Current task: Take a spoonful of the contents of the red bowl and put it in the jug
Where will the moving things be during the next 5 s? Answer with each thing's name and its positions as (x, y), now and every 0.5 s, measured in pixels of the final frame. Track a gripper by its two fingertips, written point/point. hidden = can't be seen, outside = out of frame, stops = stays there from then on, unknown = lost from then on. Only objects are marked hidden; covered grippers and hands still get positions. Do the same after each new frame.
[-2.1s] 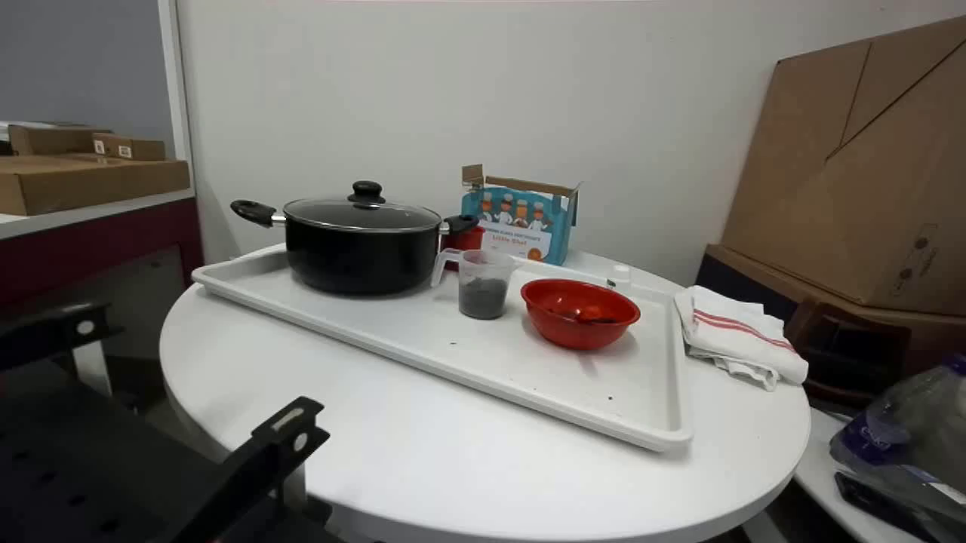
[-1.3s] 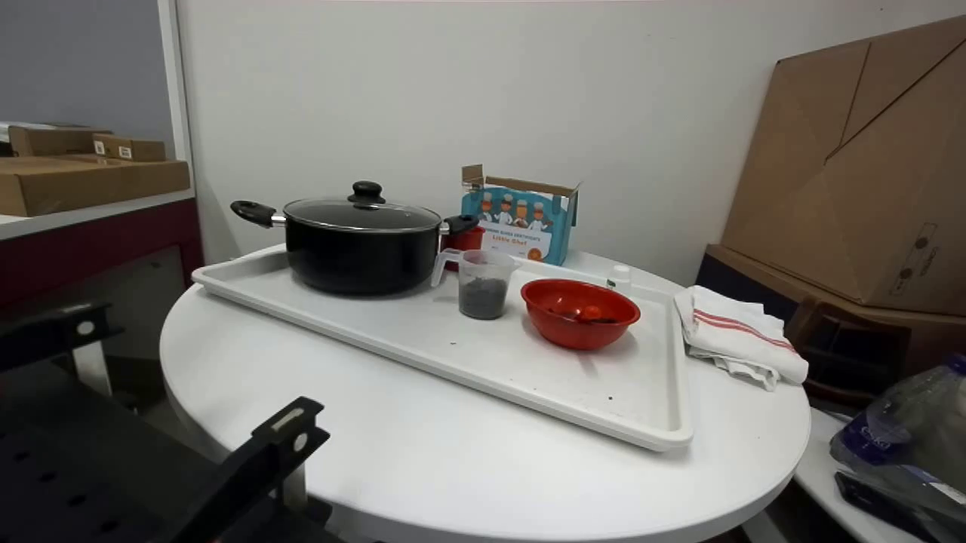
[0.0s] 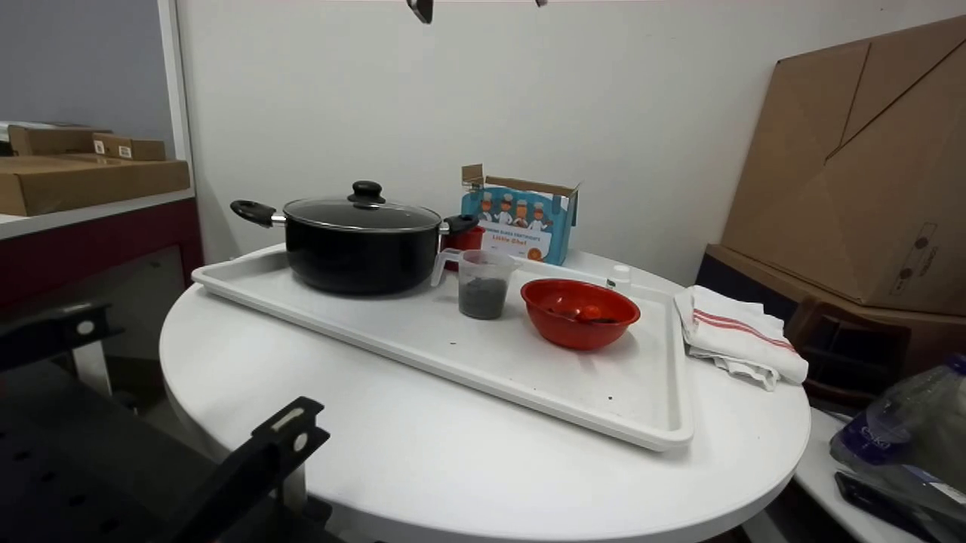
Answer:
gripper: outside/(432, 19) (612, 77)/(512, 90) (647, 117)/(557, 126) (624, 157)/(549, 155) (629, 193)/(552, 186) (655, 234)/(571, 222) (639, 283)/(557, 266) (646, 311)/(561, 295) (649, 315)/(566, 302) (616, 325)/(542, 312) (595, 334)/(560, 328)

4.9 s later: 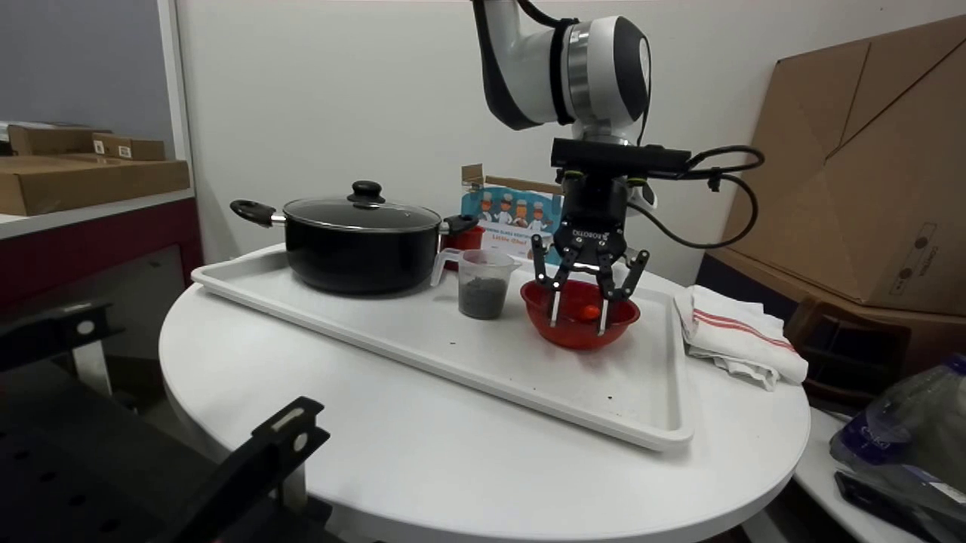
red-handled metal spoon: (587, 314) (586, 312) (600, 306) (623, 298) (647, 277) (648, 250) (642, 250) (637, 263) (628, 277) (619, 292) (599, 310)
gripper: (599, 333)/(553, 325) (591, 331)/(574, 328) (612, 321)/(594, 319) (654, 306)/(636, 306) (702, 258)/(688, 262) (703, 212)/(694, 218) (690, 202)/(683, 207) (688, 218)/(682, 222) (676, 242)/(668, 246) (666, 264)/(657, 268) (640, 306)/(625, 311)

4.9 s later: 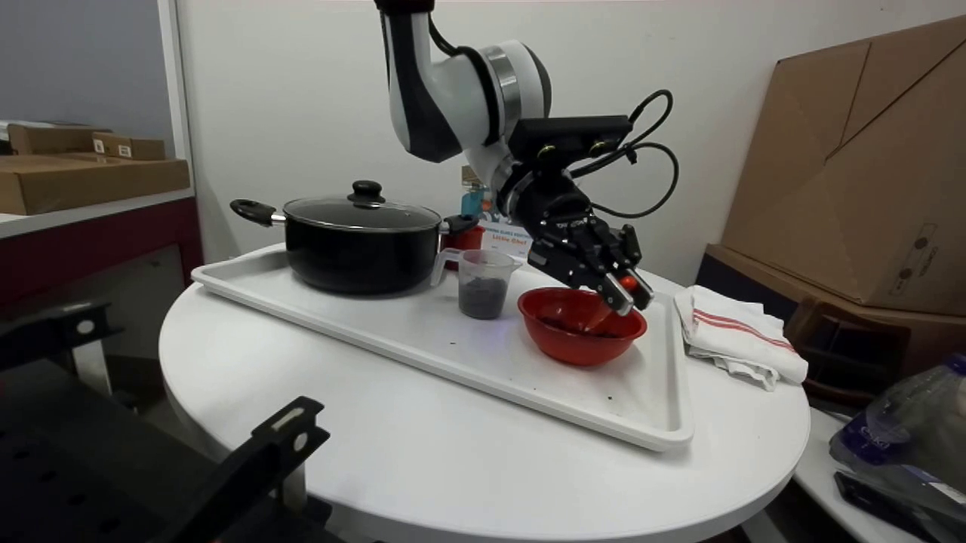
red-handled metal spoon: (602, 309) (580, 318) (572, 319) (565, 321) (558, 320) (551, 317) (544, 313) (537, 309) (530, 304) (525, 292) (513, 276)
red bowl: (581, 326) (574, 329) (568, 326) (563, 323) (557, 319) (552, 314) stops
gripper: (645, 300)/(630, 305) (614, 330)/(596, 333) (588, 340)/(569, 341) (584, 346)/(565, 346) (580, 342)/(562, 342) (568, 336)/(551, 337) (554, 339)/(536, 338) (545, 339)/(527, 337) (534, 326)/(517, 323) (531, 313)/(514, 311) (519, 294)/(502, 291)

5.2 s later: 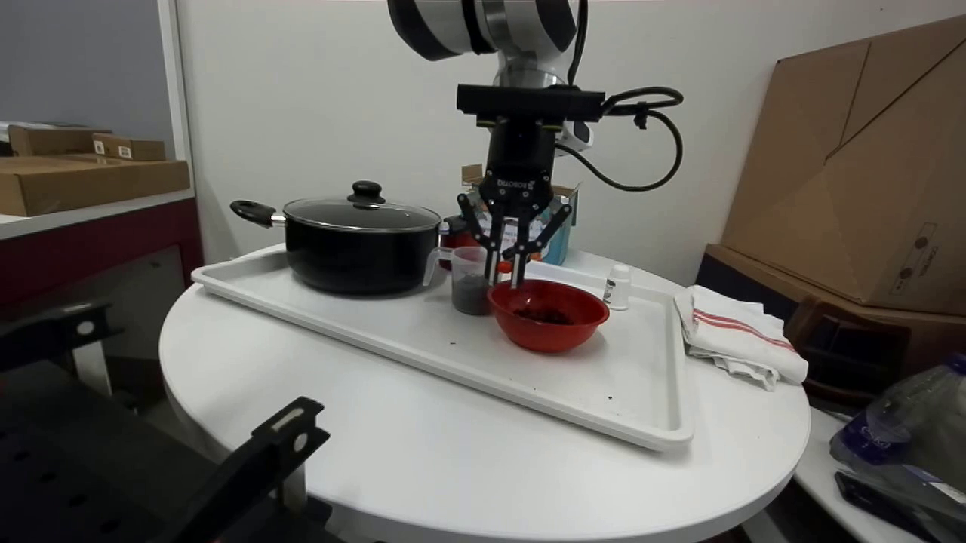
red-handled metal spoon: (506, 270) (491, 261) (478, 258) (474, 256) (481, 250) (487, 245) (492, 239) (493, 236) (494, 234) (499, 237) (503, 239)
gripper: (512, 287)/(496, 285) (498, 277)/(482, 275) (484, 271)/(468, 269) (480, 273)/(465, 271) (486, 284)/(470, 283) (504, 275)/(488, 275) (510, 247)/(494, 248) (510, 236)/(494, 237) (518, 239)/(501, 241) (527, 238)/(510, 240) (532, 237)/(515, 240)

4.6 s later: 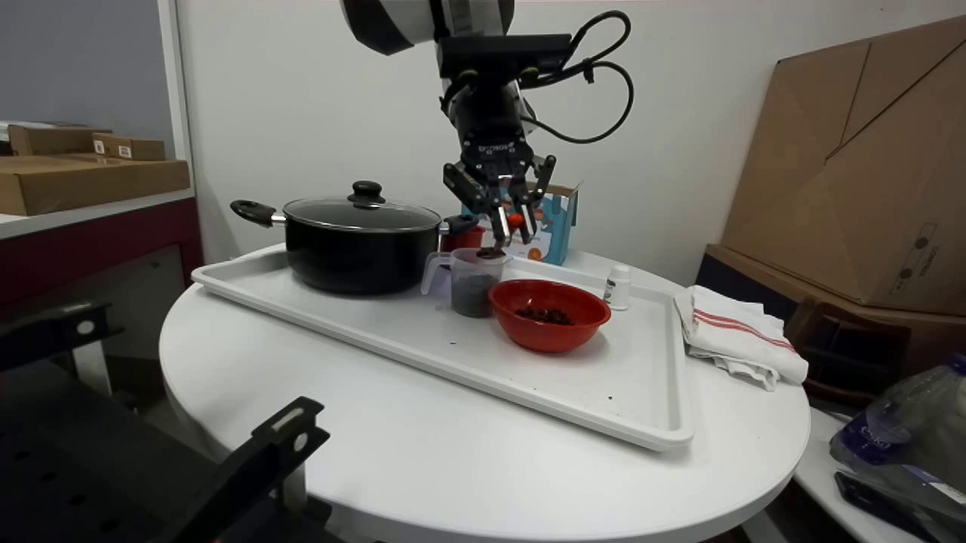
red-handled metal spoon: (500, 238) (504, 240) (503, 241) (500, 236) (504, 226) (511, 217) (518, 210) (525, 203) (524, 187) (524, 170) (566, 186)
gripper: (528, 239)/(511, 241) (533, 237)/(516, 239) (535, 237)/(519, 240) (529, 231)/(514, 233) (538, 206)/(524, 208) (555, 197)/(542, 199) (563, 182)/(551, 183) (570, 163)/(558, 162) (564, 160)/(552, 160) (556, 147)/(541, 147) (597, 164)/(577, 165)

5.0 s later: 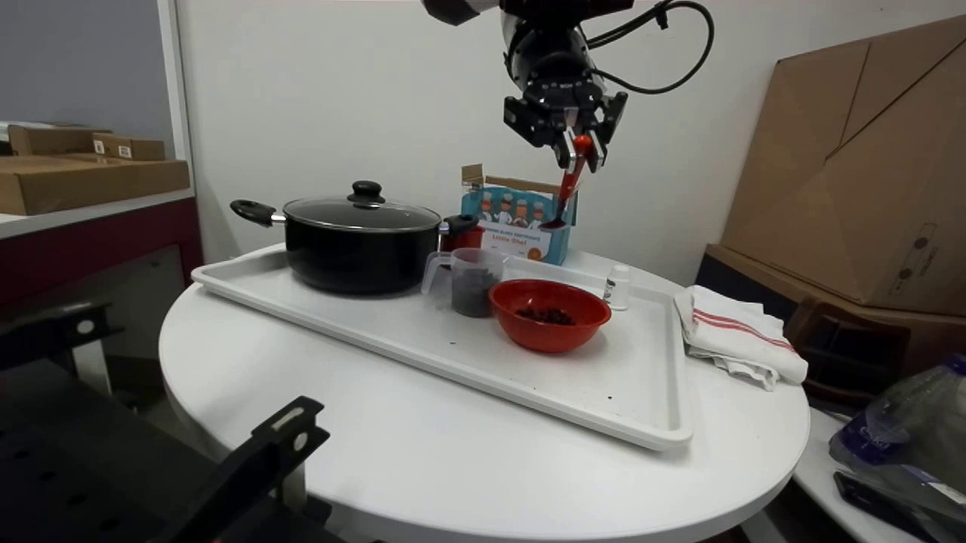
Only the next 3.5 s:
red-handled metal spoon: (566, 186) (558, 228) (551, 270) (549, 286) (546, 302) (548, 311) stops
gripper: (597, 164)/(577, 165) (596, 197)/(575, 199) (579, 255)/(560, 256) (554, 297)/(536, 297) (566, 307)/(544, 307) (588, 300)/(523, 299) (566, 241)/(491, 238) (570, 158)/(494, 167)

